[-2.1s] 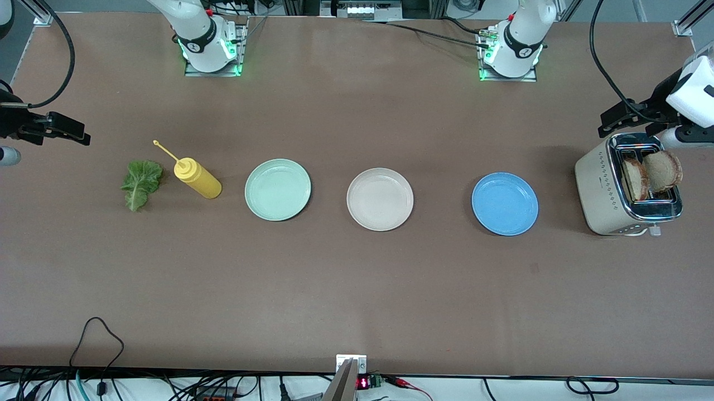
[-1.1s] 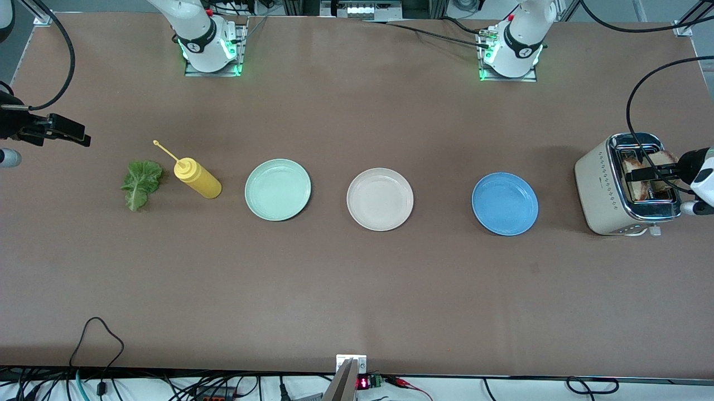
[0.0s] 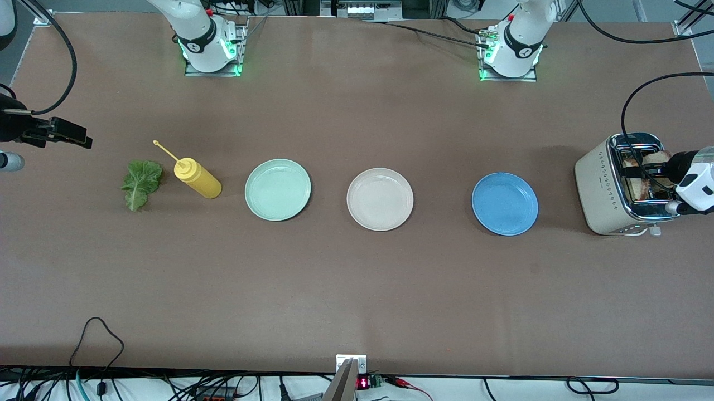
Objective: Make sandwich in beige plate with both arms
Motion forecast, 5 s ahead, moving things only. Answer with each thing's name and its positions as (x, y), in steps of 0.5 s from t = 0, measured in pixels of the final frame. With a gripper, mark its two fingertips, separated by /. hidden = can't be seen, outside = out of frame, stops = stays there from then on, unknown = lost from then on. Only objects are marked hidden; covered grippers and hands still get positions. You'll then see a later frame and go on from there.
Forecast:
bread slice: (633, 180) (640, 179) (667, 166) (565, 176) (455, 198) (406, 208) (380, 202) stops
robot's left gripper: (623, 172)/(648, 169) (637, 173)/(641, 172) (678, 156)/(682, 156) (580, 164)/(583, 165) (461, 189)/(464, 190) (408, 200)/(410, 200) (381, 191)/(384, 191) (382, 188)/(384, 188) (378, 185)/(380, 185) (377, 184)/(381, 184) (381, 192)/(401, 192)
robot's right gripper: (46, 144)/(89, 144) (47, 144)/(89, 145) (45, 144)/(88, 145) (45, 144)/(87, 145) (46, 145)/(88, 146) (47, 145)/(89, 146) (48, 145)/(90, 146) (59, 147)/(99, 147) (66, 145)/(104, 144) (82, 131)/(110, 118) (92, 139)/(112, 115)

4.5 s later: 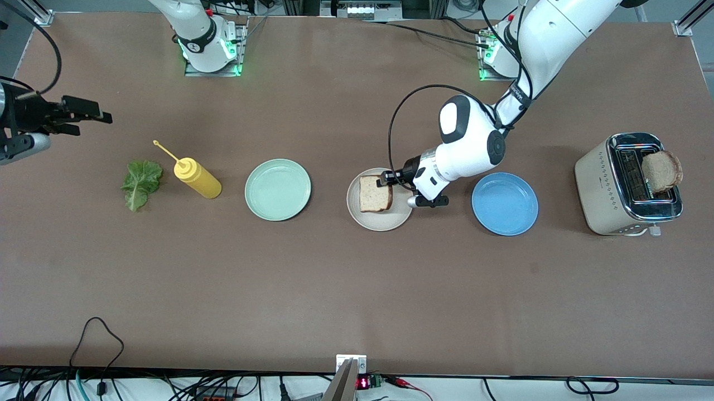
yellow mustard bottle: (197, 177) (197, 177) (197, 177) (197, 177) (197, 177) (197, 177) (197, 177) (197, 177) (200, 178) (212, 174) (224, 171)
robot's left gripper: (377, 184)/(380, 184) (379, 191)/(398, 190) (400, 201)/(421, 201) (443, 205)/(465, 206) (507, 205)/(534, 209) (567, 203)/(603, 206) (602, 164)/(646, 164) (600, 148)/(644, 147) (598, 139)/(641, 139) stops
robot's right gripper: (80, 131)/(110, 120) (91, 138)/(111, 115) (95, 141)/(113, 115) (114, 153)/(125, 123) (147, 172)/(154, 142) (167, 182)/(173, 153) (186, 187)/(191, 159) (192, 193)/(198, 164) (200, 190)/(204, 171) (199, 199)/(204, 182) (203, 192)/(209, 174)

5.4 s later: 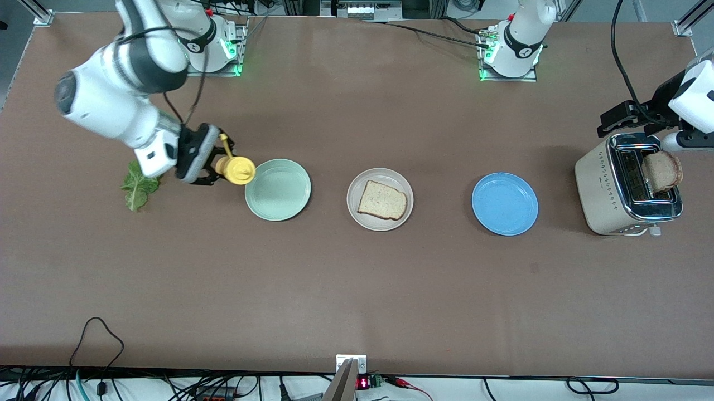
yellow mustard bottle: (234, 168) (269, 160) (303, 156) (331, 174) (344, 182) (338, 186) (278, 180) (244, 175) (211, 170) (191, 168) (195, 170)
robot's left gripper: (600, 133)/(643, 133) (601, 134)/(644, 133) (602, 135)/(646, 135) (603, 142)/(646, 141) (598, 144)/(641, 143) (590, 143)/(634, 143) (594, 143)/(637, 143) (595, 144)/(638, 145) (599, 148)/(643, 147) stops
robot's right gripper: (229, 179)/(239, 161) (260, 164)/(271, 148) (294, 162)/(303, 147) (322, 180)/(331, 166) (337, 188)/(345, 175) (331, 192)/(340, 178) (260, 187)/(273, 170) (195, 181)/(203, 162) (184, 177)/(188, 159) (191, 180)/(195, 164) (199, 180)/(201, 166)

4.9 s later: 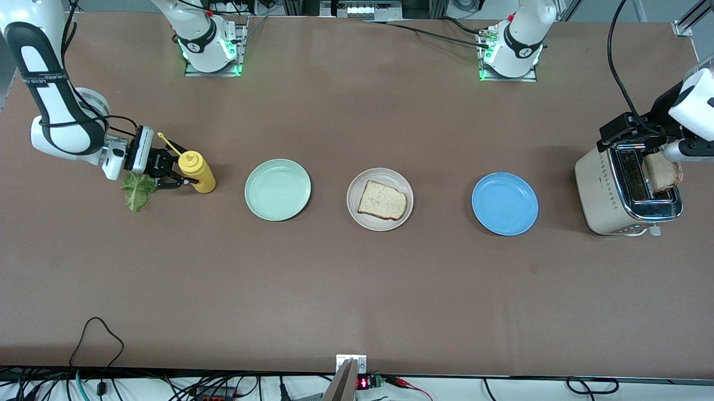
robot's right gripper: (198, 181)/(201, 166) (198, 181)/(201, 165) (187, 186)/(193, 158) (167, 177)/(173, 150) (129, 173)/(138, 143) (88, 175)/(104, 145) (75, 184)/(100, 167) (86, 185)/(115, 182) (110, 189)/(138, 191) (118, 193)/(144, 195) (129, 195)/(136, 195)

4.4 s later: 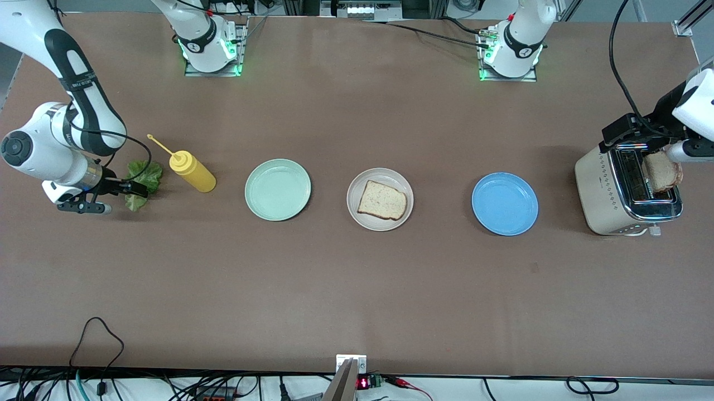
green lettuce leaf: (142, 183) (142, 182) (138, 184) (104, 165) (103, 145) (174, 149) (255, 163) (325, 175) (363, 188) (385, 200) (382, 209)
robot's right gripper: (117, 193)/(144, 195) (128, 195)/(138, 195) (127, 197)/(128, 197) (89, 181)/(90, 181) (82, 156)/(83, 156) (154, 163)/(155, 164) (233, 172)/(234, 173) (304, 178)/(305, 179) (350, 189)/(351, 190) (366, 195)/(367, 200) (364, 184)/(370, 207)

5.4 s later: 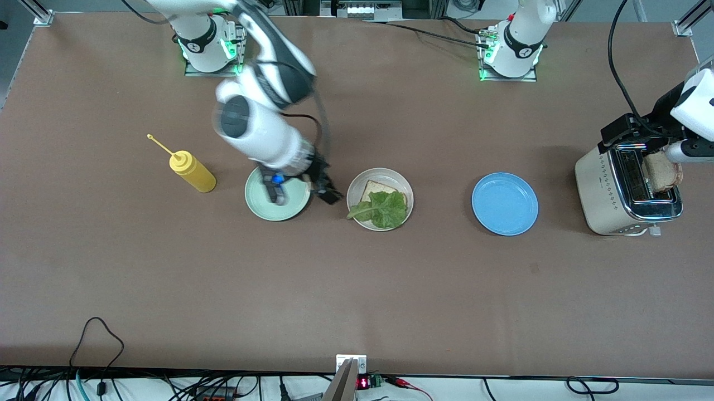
bread slice: (659, 173) (659, 173) (659, 173) (659, 173) (659, 173) (659, 173) (659, 173) (659, 173) (657, 173) (662, 165) (666, 157)
robot's left gripper: (601, 149)/(644, 149) (600, 149)/(644, 149) (600, 149)/(644, 149) (595, 149)/(639, 149) (589, 162)/(630, 161) (637, 181)/(677, 173) (653, 187)/(689, 179) (664, 180)/(698, 175) (656, 181)/(683, 177) (662, 178)/(667, 177) (678, 163)/(681, 163)
robot's right gripper: (323, 168)/(336, 196) (204, 150)/(226, 173) (100, 149)/(136, 158) (56, 148)/(98, 152) (64, 151)/(105, 154) (63, 152)/(105, 155) (66, 148)/(107, 151) (63, 147)/(106, 150) stops

